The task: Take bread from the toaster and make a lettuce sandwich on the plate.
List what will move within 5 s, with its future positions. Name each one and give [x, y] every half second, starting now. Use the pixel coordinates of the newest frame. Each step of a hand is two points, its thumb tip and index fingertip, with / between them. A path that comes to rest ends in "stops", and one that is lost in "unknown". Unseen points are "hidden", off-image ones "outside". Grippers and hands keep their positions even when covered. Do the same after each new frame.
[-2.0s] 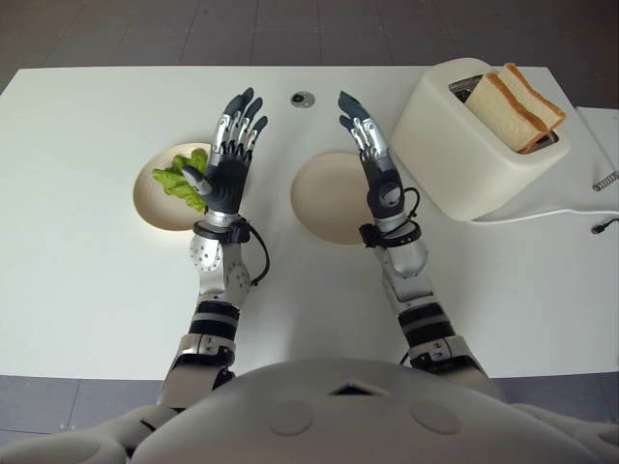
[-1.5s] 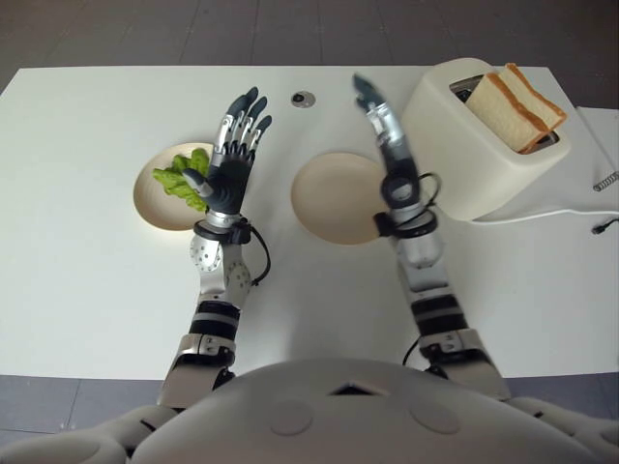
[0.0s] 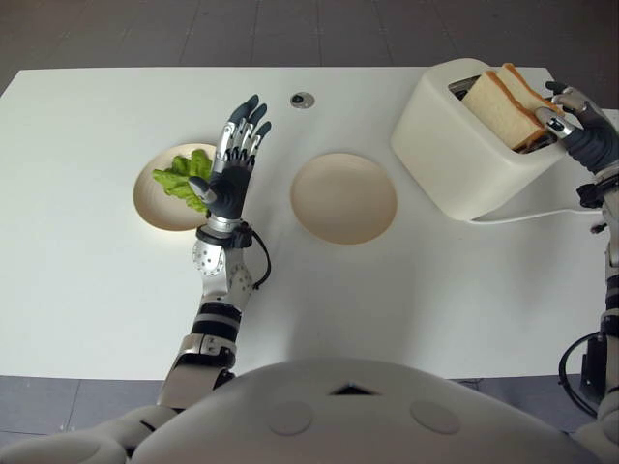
slice of bread: [523, 103] [545, 69] [558, 37] [462, 90] [331, 187] [321, 184] [320, 175] [324, 180] [331, 190] [332, 197] [333, 203]
green lettuce leaf: [189, 180] [189, 180] [189, 180] [191, 180] [201, 181] [214, 180] [241, 163] [299, 151] [344, 174] [344, 182] [345, 190]
left robot hand: [191, 180]/[247, 104] [217, 165]/[224, 100] [229, 158]/[196, 103] [208, 183]/[177, 140] [213, 193]/[199, 164] [214, 181]/[212, 160] [241, 171]/[238, 147] [295, 164]/[297, 141] [330, 193]/[337, 165] [319, 199]/[327, 159] [308, 204]/[317, 153]
right robot hand: [539, 112]/[548, 86] outside outside outside [358, 174]/[363, 157] [374, 179]/[368, 142] [399, 172]/[374, 107] [393, 175]/[367, 107] [406, 170]/[382, 93] [441, 154]/[428, 64] [477, 139]/[474, 35]

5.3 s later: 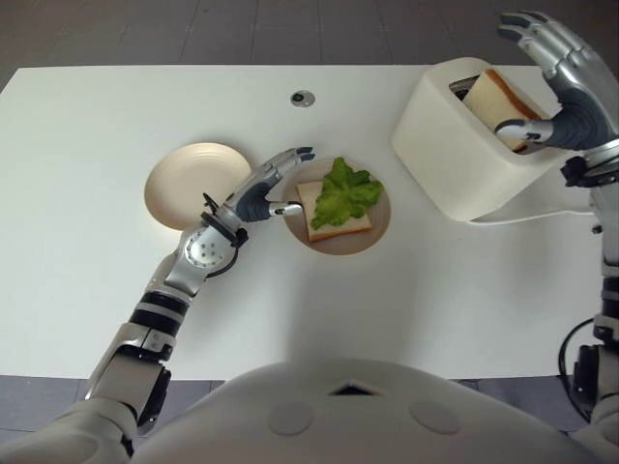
slice of bread: [334, 207] [334, 207] [334, 207] [334, 207] [334, 207] [334, 207] [332, 209] [336, 217] [339, 218] [338, 218] [326, 195]
slice of bread: [502, 113] [502, 112] [511, 91] [501, 41] [348, 170] [345, 179] [336, 190] [338, 198] [339, 202] [337, 205] [325, 185]
green lettuce leaf: [345, 194] [345, 194] [345, 194] [345, 194] [345, 194] [344, 194] [343, 194] [346, 194] [349, 196] [348, 195] [333, 174]
beige plate: [337, 207] [337, 207] [337, 207] [337, 207] [337, 207] [337, 207] [333, 208] [338, 215] [341, 216] [339, 216] [326, 191]
left robot hand: [301, 208]/[311, 149] [304, 211]/[312, 155] [302, 210]/[308, 154] [251, 183]/[278, 101] [186, 175]/[238, 83] [225, 202]/[279, 111] [285, 235]/[324, 155] [325, 279]/[357, 216] [334, 288]/[364, 230] [325, 315]/[334, 298] [318, 285]/[326, 275]
right robot hand: [498, 130]/[502, 17] [520, 132]/[532, 89] [534, 83]/[554, 54] [561, 19]/[580, 10] [372, 144]/[385, 126] [367, 155]/[379, 143] [353, 165]/[363, 153] [352, 172]/[346, 151] [422, 140]/[383, 83] [407, 273]/[376, 251] [366, 263]/[351, 249]

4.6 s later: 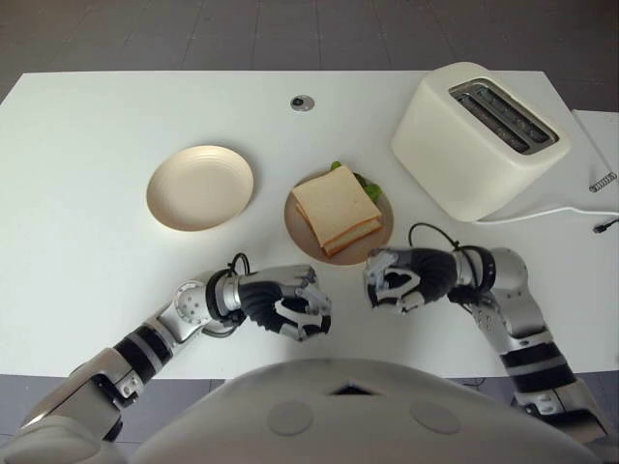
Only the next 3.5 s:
slice of bread: [338, 218] [323, 189] [319, 171] stops
slice of bread: [337, 205] [322, 180] [317, 162] stops
green lettuce leaf: [347, 195] [330, 169] [327, 152] stops
beige plate: [339, 216] [322, 185] [318, 164] stops
left robot hand: [323, 322]/[327, 315] [317, 275]/[326, 264] [284, 215]/[309, 169] [223, 187]/[266, 118] [218, 191]/[261, 110] [230, 188]/[268, 109] [245, 177]/[280, 104] [254, 170]/[291, 99]
right robot hand: [399, 308]/[372, 298] [357, 251]/[346, 237] [348, 198]/[344, 159] [409, 174]/[371, 116] [428, 190]/[376, 118] [422, 196]/[368, 122] [406, 186]/[354, 117] [395, 177]/[345, 109]

